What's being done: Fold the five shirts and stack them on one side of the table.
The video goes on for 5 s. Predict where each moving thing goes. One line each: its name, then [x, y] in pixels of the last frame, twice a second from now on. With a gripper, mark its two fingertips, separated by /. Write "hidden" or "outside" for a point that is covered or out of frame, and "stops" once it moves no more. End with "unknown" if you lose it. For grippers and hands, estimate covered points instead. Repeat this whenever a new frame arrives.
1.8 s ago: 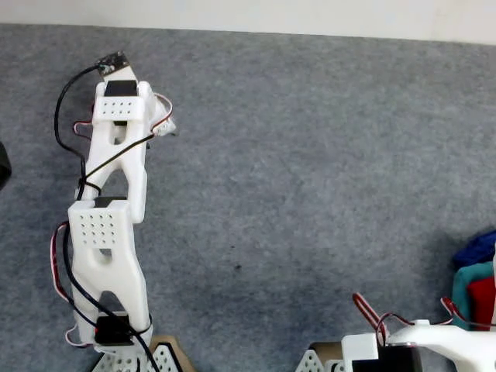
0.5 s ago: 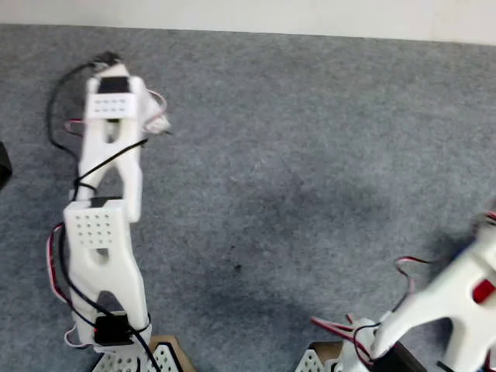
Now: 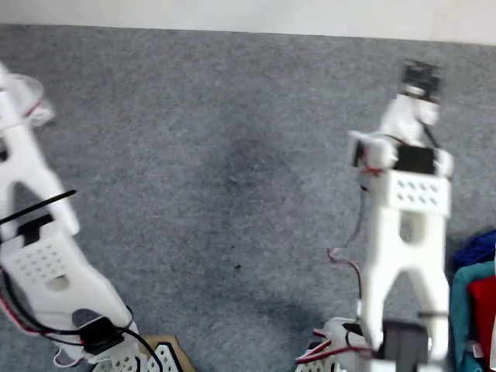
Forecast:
dark olive shirt with white print: [4, 165] [4, 165] [4, 165] [3, 165] [12, 172] [109, 153] [136, 149] [138, 150] [138, 150] [139, 148] [142, 142]
left gripper: [37, 138]/[43, 134] outside outside outside [31, 128]/[36, 125] [180, 119]/[185, 118] [163, 107]/[229, 87] [129, 140]/[205, 124] [102, 185]/[170, 179] [97, 191]/[151, 187] [96, 166]/[110, 164]
right gripper: [370, 161]/[378, 163] [291, 163]/[298, 163] [283, 175]/[289, 174] [283, 175]/[289, 174] [282, 179]/[288, 178] [282, 179]/[288, 178] [286, 178]/[292, 177] stops

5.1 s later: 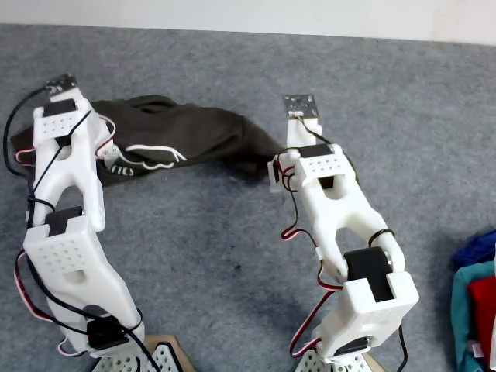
dark olive shirt with white print: [143, 141] [124, 137] [105, 133] [98, 135] [96, 138] [94, 140] stops
left gripper: [96, 161]/[102, 160] [53, 131]/[59, 128] [10, 101]/[15, 97] [2, 102]/[13, 85] [2, 112]/[21, 77] [2, 134]/[26, 96] [2, 163]/[27, 132] [2, 193]/[28, 168] [2, 196]/[23, 175] [2, 188]/[7, 184] [2, 187]/[6, 183]

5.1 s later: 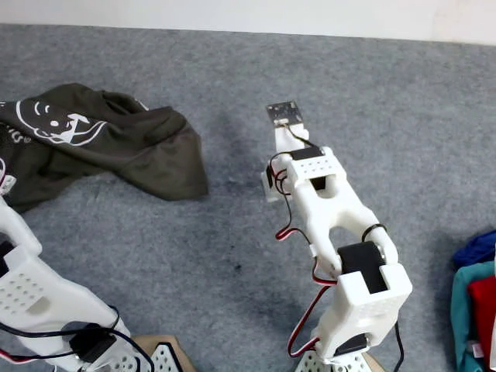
dark olive shirt with white print: [91, 143] [91, 143] [93, 145] [95, 147] [105, 150] [116, 153] [145, 155] [162, 166] [160, 188] [157, 201] [153, 199]
left gripper: [2, 187]/[6, 183] [9, 185]/[14, 181] [22, 201]/[28, 197] [36, 217]/[41, 213] [26, 203]/[32, 200] [17, 189]/[22, 186] [16, 168]/[22, 165] [15, 155]/[21, 153] outside outside outside
right gripper: [282, 181]/[288, 180] [282, 181]/[288, 180] [238, 160]/[251, 159] [194, 139]/[213, 138] [211, 141]/[224, 140] [228, 143]/[234, 142] [280, 136]/[287, 135] [325, 134]/[333, 133] [358, 140]/[370, 139] [369, 141]/[383, 140] [348, 135]/[360, 133]

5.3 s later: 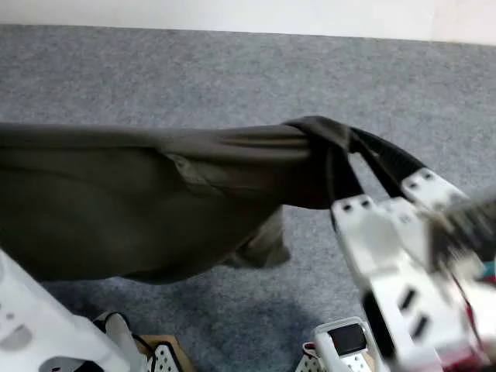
dark olive shirt with white print: [151, 198] [146, 190] [143, 170] [143, 139] [153, 162] [162, 179] [164, 182] stops
left gripper: outside [0, 112]/[0, 110] [0, 93]/[0, 91] [0, 62]/[0, 60] [0, 89]/[1, 85] [26, 146]/[34, 138] [49, 187]/[59, 179] [34, 185]/[46, 172] [10, 175]/[24, 154] [7, 170]/[33, 144] [32, 170]/[63, 151]
right gripper: [335, 132]/[347, 129] [293, 103]/[303, 101] [279, 78]/[289, 76] [285, 56]/[295, 53] [280, 101]/[289, 98] [259, 163]/[271, 158] [257, 189]/[269, 182] [255, 180]/[267, 173] [253, 165]/[265, 159] [250, 160]/[266, 154] [254, 160]/[275, 153]

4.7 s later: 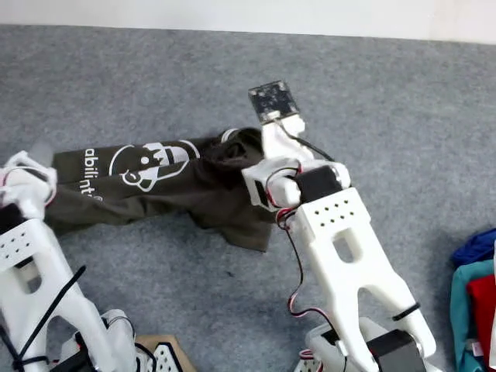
dark olive shirt with white print: [163, 185] [164, 184] [171, 191] [171, 191] [171, 191] [171, 191] [171, 191] [175, 187] [182, 174] [184, 164] [185, 160]
left gripper: [12, 169]/[45, 143] [45, 170]/[74, 157] [56, 172]/[85, 151] [54, 170]/[71, 153] [56, 167]/[65, 159] [57, 166]/[63, 161] [59, 165]/[64, 160] [60, 161]/[65, 156] [59, 149]/[65, 144] [58, 141]/[63, 136] [51, 138]/[69, 117]
right gripper: [250, 161]/[267, 155] [257, 159]/[281, 152] [269, 183]/[293, 172] [248, 159]/[275, 151] [246, 157]/[271, 149] [247, 160]/[267, 153] [251, 159]/[261, 156] [260, 140]/[266, 138] [269, 123]/[275, 122] [272, 122]/[279, 120] [271, 124]/[284, 119]

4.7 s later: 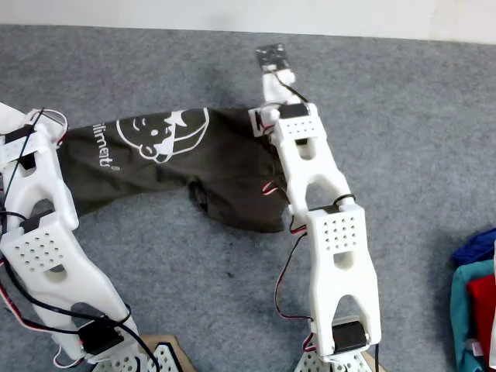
left gripper: [57, 139]/[62, 134] [48, 138]/[74, 105] [48, 141]/[88, 94] [63, 151]/[108, 111] [77, 161]/[128, 128] [82, 178]/[135, 143] [79, 188]/[121, 142] [81, 182]/[113, 133] [84, 176]/[109, 126] stops
right gripper: [271, 124]/[280, 122] [271, 124]/[287, 118] [270, 126]/[291, 117] [267, 130]/[289, 120] [264, 134]/[287, 122] [270, 170]/[293, 159] [266, 199]/[290, 188] [257, 215]/[280, 201] [245, 229]/[267, 213] [246, 227]/[254, 220] [253, 210]/[259, 206]

